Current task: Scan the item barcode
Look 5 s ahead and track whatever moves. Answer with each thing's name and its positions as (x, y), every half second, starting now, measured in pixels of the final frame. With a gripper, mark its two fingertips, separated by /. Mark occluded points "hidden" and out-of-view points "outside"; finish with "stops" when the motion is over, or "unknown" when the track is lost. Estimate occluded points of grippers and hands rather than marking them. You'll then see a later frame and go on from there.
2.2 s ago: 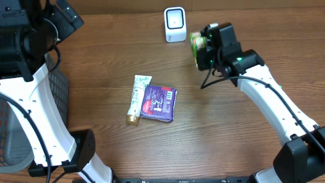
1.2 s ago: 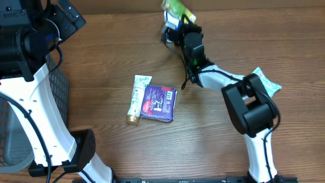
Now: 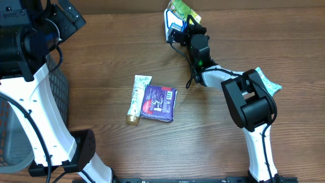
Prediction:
green snack packet: (184, 11) (169, 14) (192, 48) (242, 78) (267, 89) stops
teal packet: (263, 84) (263, 84) (263, 84) hidden (278, 84) stops
robot's right gripper: (188, 18)/(189, 17) (176, 23)/(177, 22) (195, 58)/(197, 58) (245, 80)/(246, 81) (263, 81)/(274, 97) (237, 60)/(252, 76) (177, 88)/(194, 92) (164, 100)/(182, 107) (160, 104)/(176, 109) (172, 105)/(174, 106) (173, 107)/(173, 107)

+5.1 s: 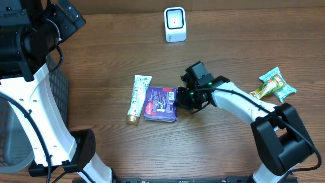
purple pack: (161, 104) (172, 103) (173, 103) (173, 103) (179, 98) (186, 91) (186, 91) (186, 92) (186, 93) (190, 80) (191, 73)
robot's right gripper: (174, 106)/(174, 106) (194, 80)/(205, 81) (180, 102)/(196, 110) (175, 110)/(187, 117) (185, 101)/(198, 106) (193, 87)/(210, 90) (194, 89)/(208, 90) (192, 94)/(204, 95) (194, 95)/(196, 96) (196, 91)/(196, 91) (205, 72)/(206, 72)

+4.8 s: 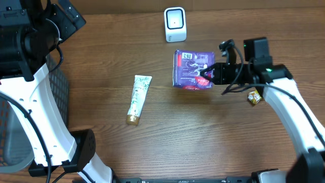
purple pack: (193, 70) (188, 78) (192, 69) (197, 22) hidden (194, 3) (195, 6) (191, 8) (187, 7) (189, 7) (187, 11)
robot's right gripper: (202, 74)/(202, 74) (198, 82)/(199, 82) (202, 72)/(203, 72) (213, 15)/(214, 15) outside (195, 2)/(195, 1) (195, 8)/(195, 7) (195, 7)/(195, 7) (188, 9)/(189, 8) (190, 9)/(191, 8) (192, 12)/(192, 11)

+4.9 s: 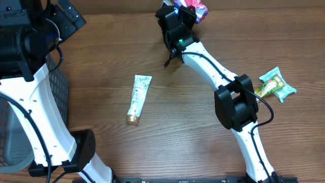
green snack packet: (267, 89) (267, 89) (267, 89) (267, 89) (268, 94) (270, 101) (270, 104) (270, 108) stops
purple pack: (191, 9) (172, 22) (207, 32) (242, 41) (256, 55) (265, 69) stops
white tube with gold cap: (138, 100) (138, 100) (138, 100) (138, 100) (138, 100) (138, 100) (138, 100) (138, 100) (139, 100) (154, 101) (190, 101)
teal packet: (278, 84) (278, 84) (278, 84) (278, 84) (281, 87) (285, 89) stops
robot's right gripper: (193, 10)/(193, 10) (174, 25)/(175, 25) (166, 69)/(166, 69) (252, 44)/(252, 44) (269, 71)/(270, 72) (264, 59)/(282, 75) (181, 59)/(202, 64) (135, 94)/(156, 94) (132, 101)/(150, 102) (145, 111)/(151, 112) (185, 104)/(187, 104)

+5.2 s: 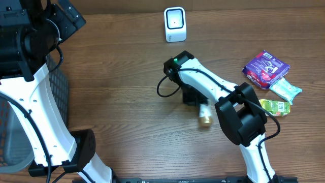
white tube with gold cap: (204, 101) (198, 91) (180, 93) (175, 96) (174, 97) (174, 96) (174, 96) (177, 96) (187, 96) (183, 96) (178, 97)
robot's right gripper: (206, 105)/(208, 104) (195, 95)/(197, 95) (182, 99)/(186, 98) (165, 115)/(178, 107) (159, 105)/(177, 99) (175, 89)/(193, 93) (166, 104)/(183, 109) (171, 107)/(175, 108) (190, 104)/(196, 103) (175, 106)/(188, 101) (152, 121)/(163, 115)

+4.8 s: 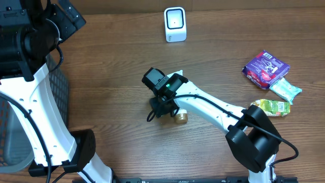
white tube with gold cap: (178, 97) (178, 97) (180, 97) (181, 94) (181, 92) (179, 92) (177, 92) (187, 77) (187, 59) (176, 35) (188, 21)
robot's right gripper: (157, 113)/(167, 107) (161, 120)/(173, 115) (196, 96)/(209, 93) (189, 80)/(201, 82) (179, 92)/(194, 90) (178, 100)/(191, 97) (178, 104)/(182, 103) (189, 99)/(189, 99) (187, 75)/(187, 75) (176, 58)/(176, 58) (193, 28)/(193, 28)

